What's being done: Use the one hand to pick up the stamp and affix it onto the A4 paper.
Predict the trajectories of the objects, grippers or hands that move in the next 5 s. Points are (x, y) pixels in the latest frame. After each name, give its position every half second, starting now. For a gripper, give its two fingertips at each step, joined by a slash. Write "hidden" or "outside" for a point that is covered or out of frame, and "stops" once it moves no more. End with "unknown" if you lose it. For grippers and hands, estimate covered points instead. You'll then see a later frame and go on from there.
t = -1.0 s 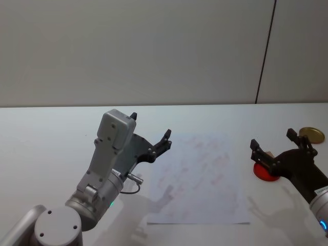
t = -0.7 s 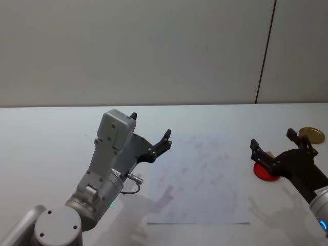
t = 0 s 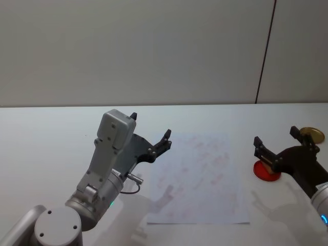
wooden block stamp: (270, 162) (270, 162) (270, 162) (270, 162) (270, 162) (270, 161) (271, 160) (261, 152) (236, 157) (227, 166) (218, 175)
right gripper: (257, 138)/(294, 128) (263, 143)/(299, 134) (258, 155)/(292, 146) (254, 161)/(287, 153) (256, 163)/(286, 156) (261, 161)/(282, 156) (267, 159)/(278, 156) (257, 151)/(268, 148) (233, 158)/(242, 153) (224, 167)/(233, 162) (215, 175)/(224, 170)

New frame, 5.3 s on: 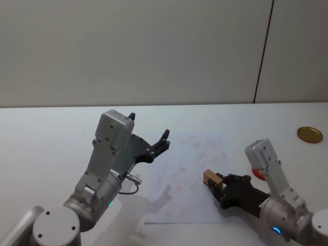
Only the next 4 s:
wooden block stamp: (213, 180) (221, 169) (229, 158) (241, 150) (254, 149) (261, 154) (267, 156) (268, 159) (268, 161)
right gripper: (210, 180)/(218, 175) (218, 170)/(227, 164) (226, 159)/(235, 153) (237, 151)/(247, 145) (250, 150)/(260, 145) (257, 154)/(266, 149) (263, 156)/(272, 152) (264, 158)/(274, 155) (260, 163)/(279, 155)

